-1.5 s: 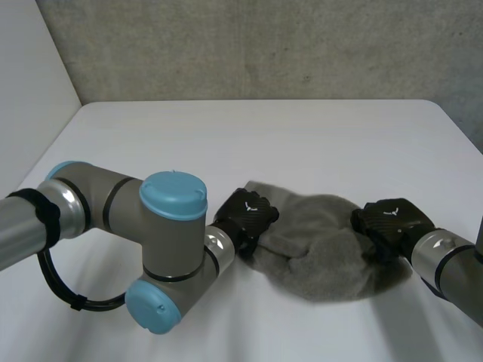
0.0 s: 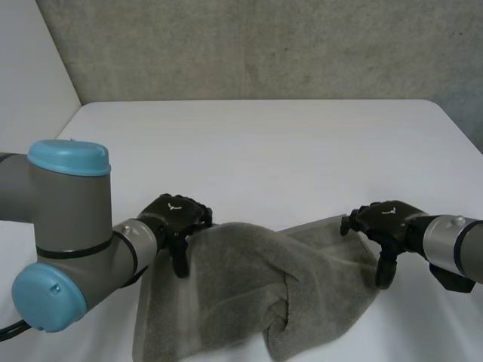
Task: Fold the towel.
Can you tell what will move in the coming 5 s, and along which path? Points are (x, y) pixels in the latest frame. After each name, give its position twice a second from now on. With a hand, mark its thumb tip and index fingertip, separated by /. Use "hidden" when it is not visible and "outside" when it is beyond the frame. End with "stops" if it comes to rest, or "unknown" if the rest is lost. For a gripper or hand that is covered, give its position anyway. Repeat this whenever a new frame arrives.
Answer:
grey towel: (251, 287) (250, 288) (248, 288) (248, 285) (248, 285) (263, 241) (282, 186) (242, 124) (230, 117) (230, 196) (232, 198)
left hand: (183, 274)/(208, 225) (178, 281)/(201, 239) (170, 278)/(192, 242) (161, 275)/(179, 238) (171, 275)/(189, 237) (164, 231)/(182, 196) (152, 176)/(170, 145) outside outside (115, 242)/(128, 211) (109, 236)/(121, 205)
right hand: (383, 285)/(344, 232) (376, 288)/(344, 248) (373, 270)/(350, 245) (378, 253)/(356, 230) (377, 254)/(357, 230) (394, 195)/(375, 169) (417, 121)/(398, 93) outside outside (340, 252)/(318, 217) (360, 257)/(338, 208)

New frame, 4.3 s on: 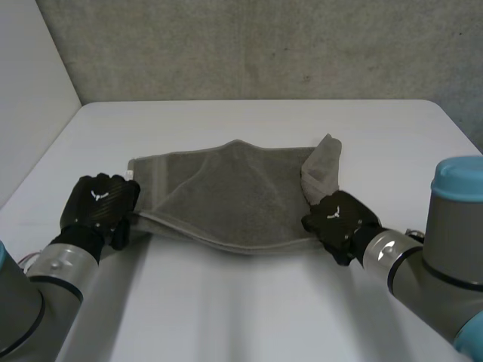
grey towel: (230, 196) (230, 196) (235, 202) (235, 202) (235, 202) (234, 201) (230, 193) (258, 194) (266, 225) (263, 223) (266, 216)
left hand: (118, 246)/(131, 213) (111, 237)/(123, 207) (106, 235)/(118, 204) (107, 237)/(118, 205) (108, 238)/(120, 206) (111, 239)/(122, 208) (106, 231)/(117, 200) (90, 244)/(106, 211) (85, 270)/(110, 228) (129, 204)/(143, 181) (138, 192)/(154, 159)
right hand: (331, 251)/(308, 227) (354, 253)/(333, 202) (370, 265)/(346, 216) (360, 249)/(340, 211) (355, 248)/(332, 211) (346, 235)/(331, 210) (363, 190)/(351, 169) (453, 202)/(435, 178) (459, 235)/(439, 213) (408, 196)/(389, 178) (392, 189)/(379, 159)

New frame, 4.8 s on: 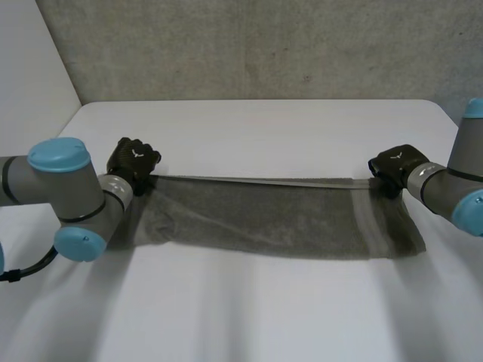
grey towel: (266, 216) (266, 216) (266, 216) (275, 219) (278, 225) (281, 230) (282, 230) (265, 232) (244, 234) stops
left hand: (140, 193)/(152, 170) (136, 189)/(157, 142) (117, 244)/(143, 183) (118, 247)/(145, 186) (131, 232)/(159, 168) (148, 222)/(177, 155) (179, 232)/(210, 163) (184, 213)/(211, 141) (183, 186)/(205, 112) (202, 227)/(224, 160) (214, 251)/(235, 189)
right hand: (389, 193)/(376, 176) (397, 183)/(385, 133) (408, 244)/(380, 197) (432, 237)/(414, 207) (329, 242)/(306, 212) (262, 248)/(237, 218) (339, 261)/(318, 232) (303, 253)/(272, 216) (239, 240)/(194, 192) (267, 252)/(233, 196) (285, 259)/(257, 199)

